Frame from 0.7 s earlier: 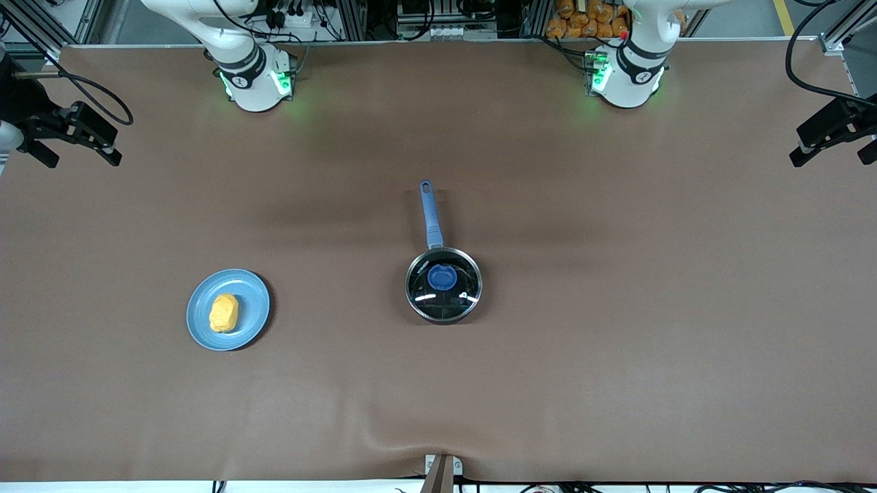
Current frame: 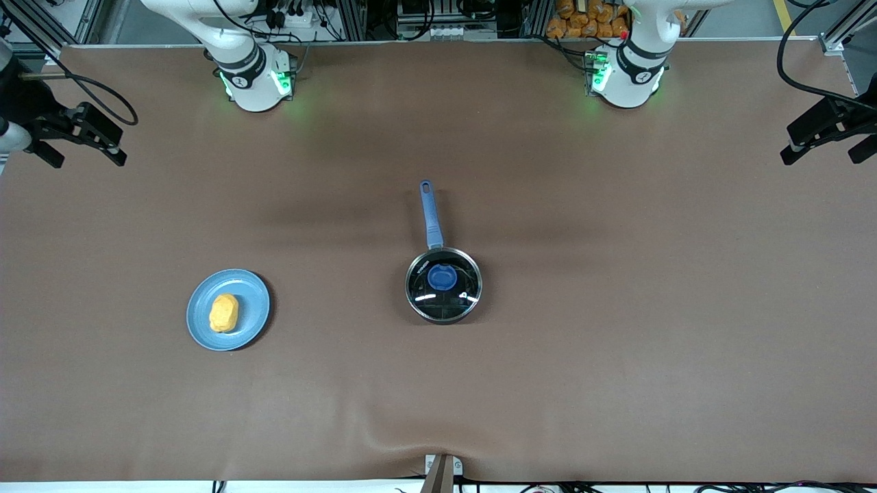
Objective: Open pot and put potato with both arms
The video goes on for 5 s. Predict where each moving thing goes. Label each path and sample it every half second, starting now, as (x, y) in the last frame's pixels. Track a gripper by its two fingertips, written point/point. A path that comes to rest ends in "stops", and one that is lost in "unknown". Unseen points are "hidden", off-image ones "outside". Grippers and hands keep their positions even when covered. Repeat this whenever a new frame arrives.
yellow potato: (223, 312) (223, 312) (223, 312) (223, 312) (223, 312) (223, 312) (222, 312) (248, 303) (289, 289) (327, 281) (336, 280)
robot's left gripper: (787, 161)/(850, 158) (786, 159)/(849, 158) (789, 147)/(852, 146) (760, 165)/(819, 166) (612, 200)/(665, 199) (518, 214)/(567, 211) (458, 246)/(502, 240) (432, 271)/(472, 263) (423, 279)/(462, 272) (424, 282)/(459, 276) (427, 286)/(451, 280)
robot's right gripper: (67, 165)/(124, 163) (117, 208)/(169, 205) (176, 277)/(220, 274) (192, 299)/(229, 301) (202, 313)/(236, 317) (210, 320)/(236, 322) (213, 322)/(233, 323) (225, 312)/(248, 313) (281, 297)/(304, 301) (320, 287)/(342, 291) (320, 288)/(343, 293)

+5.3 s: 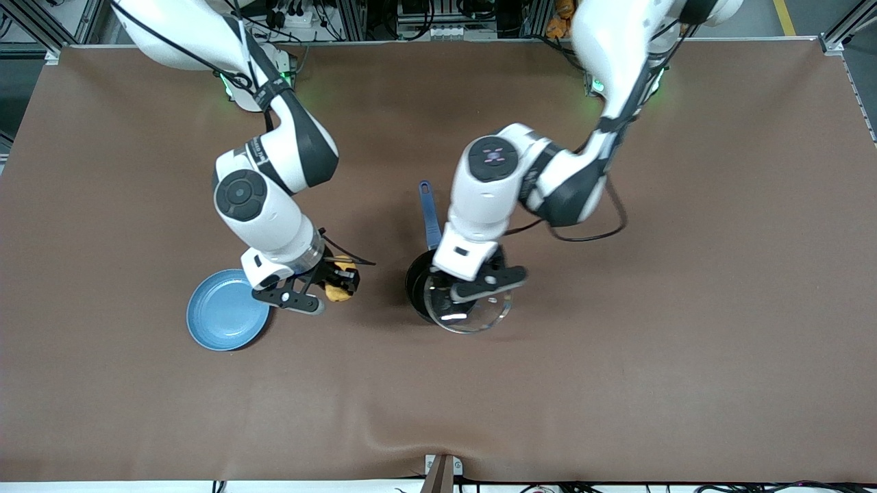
yellow potato: (340, 279) (385, 267) (422, 270) hidden hidden hidden hidden (448, 286) stops
glass lid with blue knob: (467, 293) (546, 289) (608, 288) (619, 296) (607, 301) stops
robot's left gripper: (444, 292)/(471, 284) (526, 287)/(553, 281) (599, 285)/(624, 282) (604, 295)/(628, 292) (594, 297)/(625, 295) (605, 294)/(644, 291) (675, 249)/(725, 245) (698, 214)/(753, 211) (726, 188)/(788, 192) (736, 187)/(799, 189) (739, 178)/(801, 179)
robot's right gripper: (327, 286)/(350, 291) (372, 276)/(396, 279) (422, 284)/(446, 285) (434, 290)/(456, 289) (436, 294)/(458, 292) (437, 293)/(459, 291) (431, 295)/(465, 293) (419, 292)/(458, 290) (308, 289)/(355, 295) (215, 271)/(266, 278) (140, 228)/(190, 234)

